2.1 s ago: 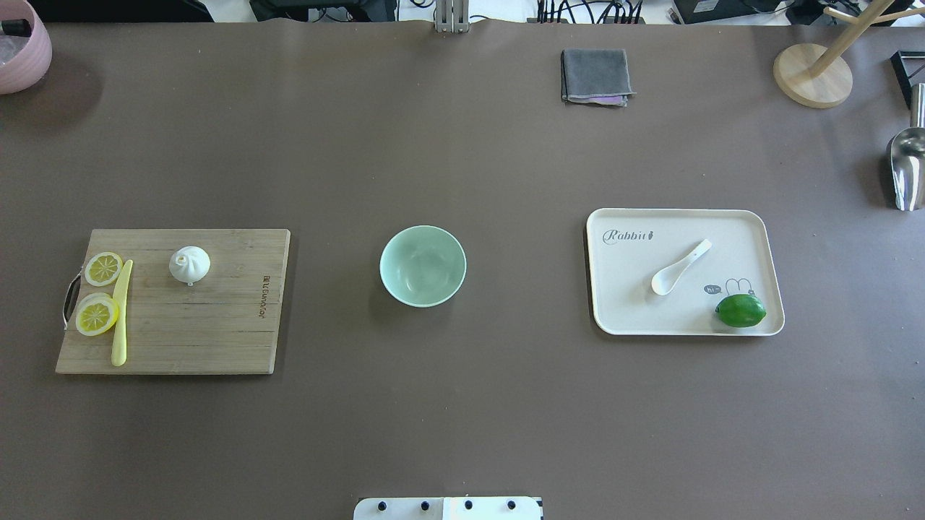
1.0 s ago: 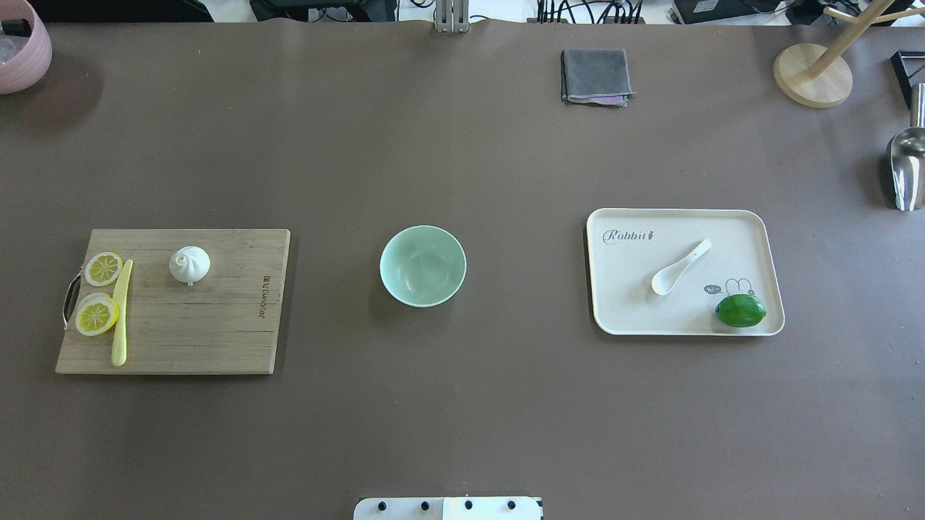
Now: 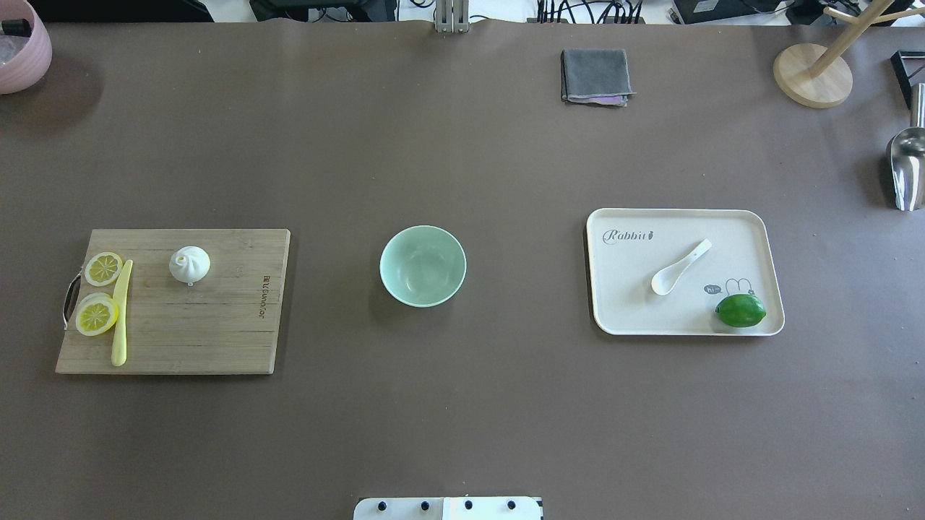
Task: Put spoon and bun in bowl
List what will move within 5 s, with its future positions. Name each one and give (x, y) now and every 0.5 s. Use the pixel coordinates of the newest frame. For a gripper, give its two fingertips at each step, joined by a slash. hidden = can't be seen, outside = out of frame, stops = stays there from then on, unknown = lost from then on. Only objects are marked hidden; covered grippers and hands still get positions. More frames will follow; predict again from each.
robot's left gripper: outside outside outside outside/(11, 125) outside/(25, 123) outside/(22, 120) outside/(23, 118) outside/(24, 117) outside/(25, 116) outside/(27, 113) outside/(31, 110)
robot's right gripper: outside outside outside (829, 187)/(888, 194) (736, 201)/(792, 212) (678, 227)/(730, 243) (677, 238)/(722, 257) (678, 249)/(715, 264) (678, 255)/(710, 268) (687, 262)/(696, 266) (682, 250)/(686, 252)

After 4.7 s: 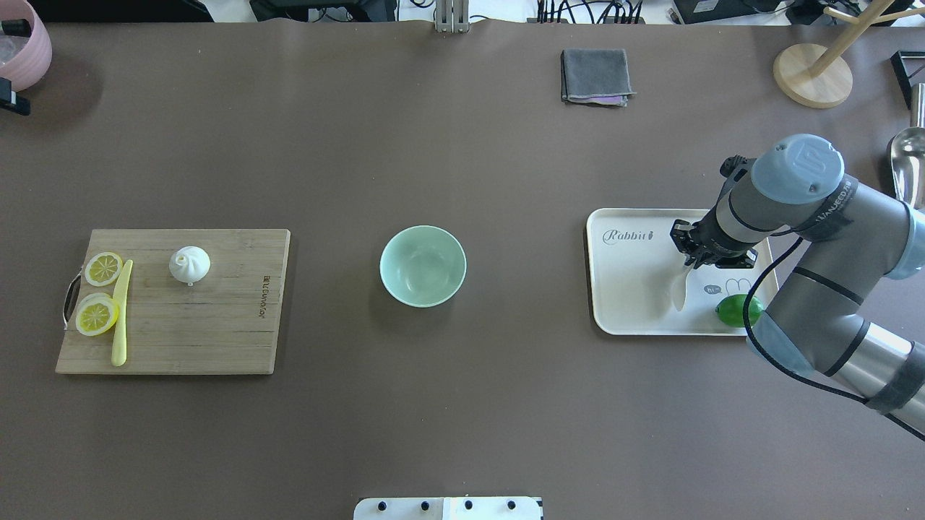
white ceramic spoon: (682, 283) (655, 266) (619, 253) (568, 251) (548, 249) (522, 251) (496, 253) (470, 255) (445, 255) (427, 257) (419, 263)
white steamed bun: (189, 264) (189, 264) (189, 264) (189, 264) (190, 264) (195, 253) (200, 242) (205, 231) (206, 230) stops
robot's left gripper: outside/(29, 111) outside/(37, 114) (50, 162)/(103, 163) (123, 224)/(176, 229) (159, 256)/(209, 261) (168, 261)/(213, 265) (195, 259)/(205, 259) (201, 230)/(210, 230) (204, 228)/(212, 228) stops
robot's right gripper: (688, 261)/(692, 263) (674, 242)/(678, 244) (621, 225)/(625, 227) (568, 221)/(573, 223) (552, 216)/(556, 218) (545, 217)/(550, 219) (527, 223)/(531, 224) (474, 223)/(479, 224) (446, 215)/(450, 216) (424, 222)/(429, 223) (420, 223)/(430, 224)

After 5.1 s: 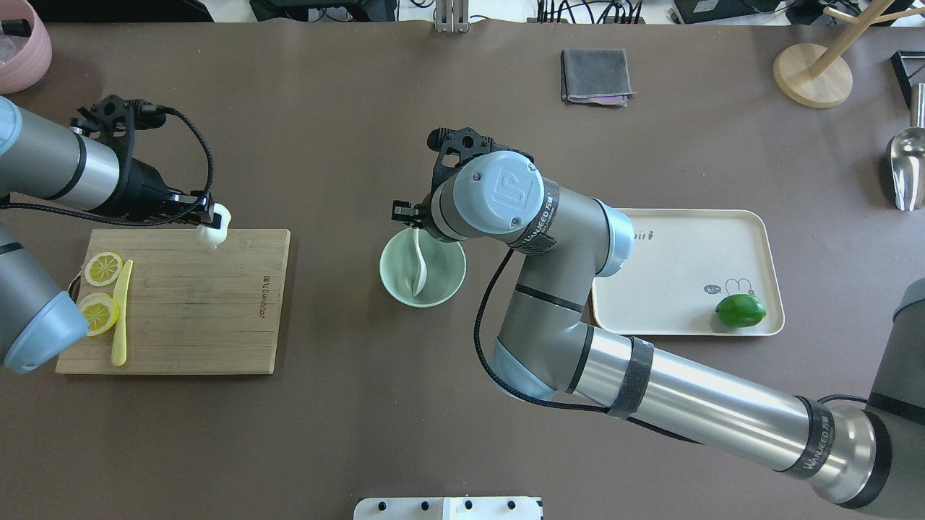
white steamed bun: (214, 225) (305, 211) (388, 233) (413, 255) (412, 269) stops
robot's left gripper: (213, 224)/(220, 223) (296, 208)/(303, 206) (389, 228)/(396, 226) (421, 260)/(430, 258) (404, 263)/(451, 253) (393, 247)/(445, 235) (261, 173)/(319, 169) outside/(64, 121) outside outside outside
robot's right gripper: (416, 221)/(434, 223) (438, 174)/(493, 182) (559, 162)/(615, 162) (606, 165)/(661, 165) (623, 170)/(678, 169) (657, 169)/(712, 166) (749, 176)/(803, 166) (860, 176)/(913, 162) outside outside outside

